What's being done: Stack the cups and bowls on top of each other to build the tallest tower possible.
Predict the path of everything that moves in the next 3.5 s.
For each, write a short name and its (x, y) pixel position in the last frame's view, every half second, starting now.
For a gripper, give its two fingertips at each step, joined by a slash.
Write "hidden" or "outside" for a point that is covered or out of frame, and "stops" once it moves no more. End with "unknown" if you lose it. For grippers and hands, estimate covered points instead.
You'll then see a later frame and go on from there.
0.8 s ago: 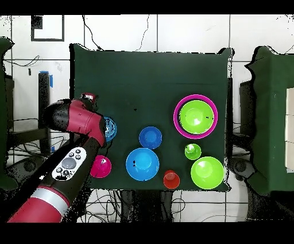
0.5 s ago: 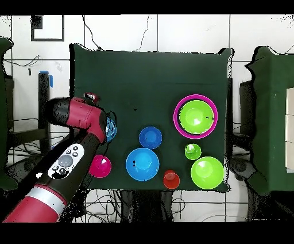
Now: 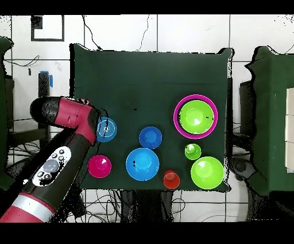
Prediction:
robot gripper: (85, 124)/(96, 127) (73, 136)/(85, 139) (74, 148)/(85, 150) (81, 155)/(92, 157) (91, 156)/(102, 158) (97, 157)/(108, 158) stops

